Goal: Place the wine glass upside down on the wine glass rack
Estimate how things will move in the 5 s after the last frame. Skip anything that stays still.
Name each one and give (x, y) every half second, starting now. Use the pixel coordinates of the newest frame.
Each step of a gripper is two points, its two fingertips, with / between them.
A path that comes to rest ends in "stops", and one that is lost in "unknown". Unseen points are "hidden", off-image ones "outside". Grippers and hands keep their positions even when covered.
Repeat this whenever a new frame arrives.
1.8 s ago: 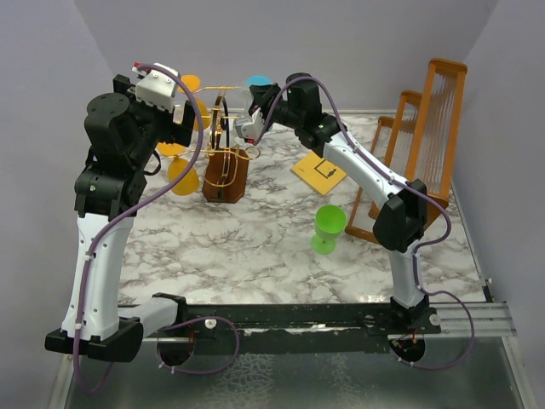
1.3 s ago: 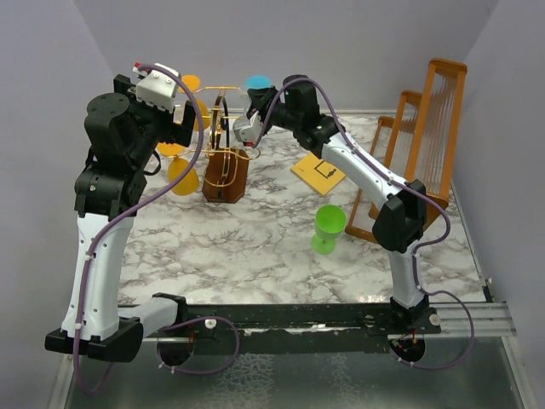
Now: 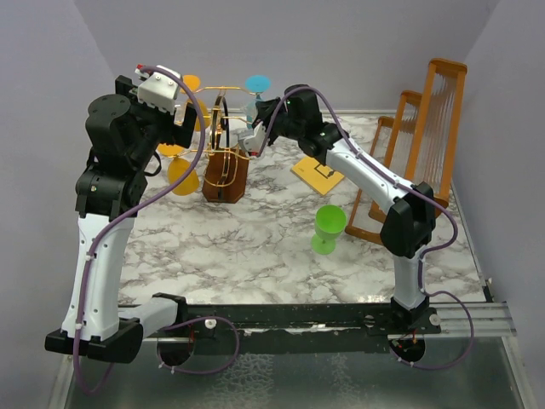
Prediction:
clear wine glass: (254, 132) (256, 138) (260, 145) (263, 147) (264, 144) (265, 141) stops

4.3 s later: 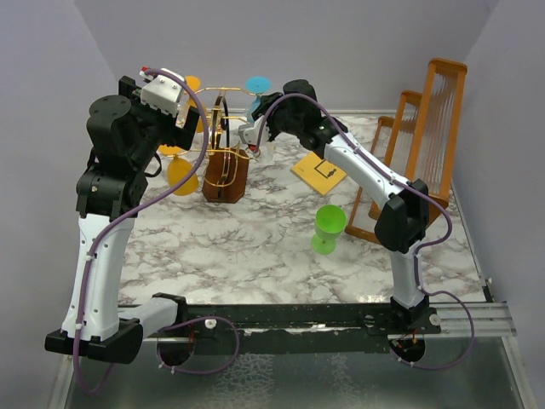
green wine glass: (328, 228) (328, 228) (328, 228) (328, 228) (328, 228) (328, 228) (328, 228) (328, 228) (321, 222) (321, 170) (312, 129)
robot's left gripper: (152, 97)/(193, 116) (152, 97)/(193, 116) (152, 97)/(193, 116) (153, 97)/(193, 116) (156, 100)/(195, 119) (169, 103)/(206, 121) (181, 108)/(215, 126) (183, 108)/(216, 127) (184, 108)/(217, 127) (200, 112)/(231, 129) (241, 102)/(263, 113)
robot's right gripper: (263, 110)/(259, 100) (266, 109)/(262, 98) (270, 114)/(266, 104) (274, 112)/(270, 101) (285, 117)/(285, 98) (311, 154)/(323, 127) (328, 206)/(336, 186) (330, 213)/(333, 206) (324, 206)/(325, 204) (331, 154)/(332, 152) (329, 108)/(331, 106)

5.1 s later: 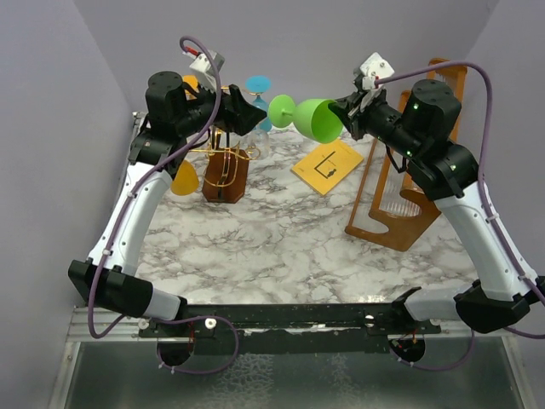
green wine glass: (308, 118) (303, 122) (301, 124) (293, 124) (274, 107) (281, 117) (289, 140) (274, 153) (266, 164) (258, 174) (254, 181)
robot's left gripper: (246, 103)/(266, 112) (261, 120)/(269, 123) (268, 123)/(268, 123) (262, 124)/(262, 124) (234, 100)/(234, 101) (238, 94)/(238, 95) (260, 111)/(261, 112) (254, 123)/(254, 124) (248, 134)/(248, 135) (240, 140)/(240, 141) (237, 148)/(237, 149)
robot's right gripper: (329, 104)/(330, 102) (325, 107)/(326, 105) (322, 108)/(323, 106) (316, 122)/(329, 107) (327, 141)/(350, 110) (317, 194)/(327, 165) (314, 224)/(319, 194) (313, 230)/(316, 199) stops

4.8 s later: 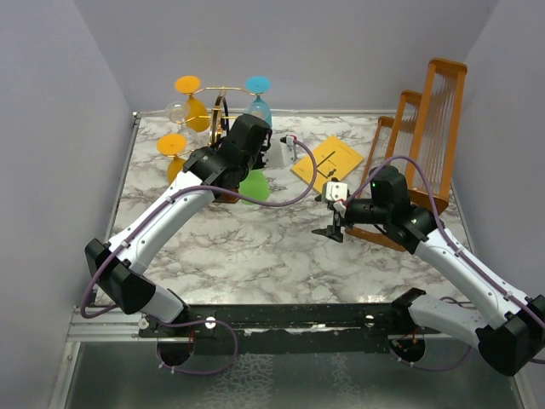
robot's left gripper: (237, 147)/(238, 148) (239, 153)/(239, 154) (244, 148)/(245, 149) (250, 148)/(251, 148) (246, 145)/(246, 145) (243, 142)/(243, 143) (241, 145)/(242, 148) (238, 148)/(240, 154) (232, 147)/(234, 154) (227, 143)/(231, 154) (182, 115)/(213, 140)
robot's right gripper: (311, 230)/(315, 200) (311, 230)/(314, 200) (312, 231)/(314, 201) (312, 231)/(315, 201) (312, 231)/(315, 202) (312, 231)/(315, 201) (312, 232)/(315, 202) (312, 232)/(315, 202) (312, 232)/(315, 202) (310, 223)/(314, 193) (309, 169)/(326, 140)

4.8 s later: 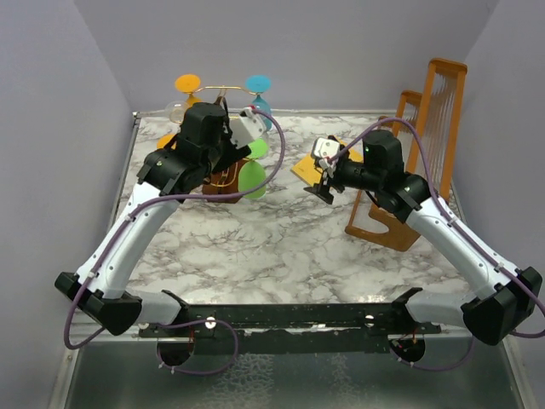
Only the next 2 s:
robot's left gripper: (201, 123)/(220, 150) (160, 112)/(200, 125) (150, 126)/(191, 135) (142, 133)/(184, 140) (142, 135)/(184, 142)
robot's right gripper: (305, 187)/(314, 157) (328, 139)/(361, 117) (362, 129)/(402, 113) (370, 133)/(410, 116) (364, 141)/(402, 122)

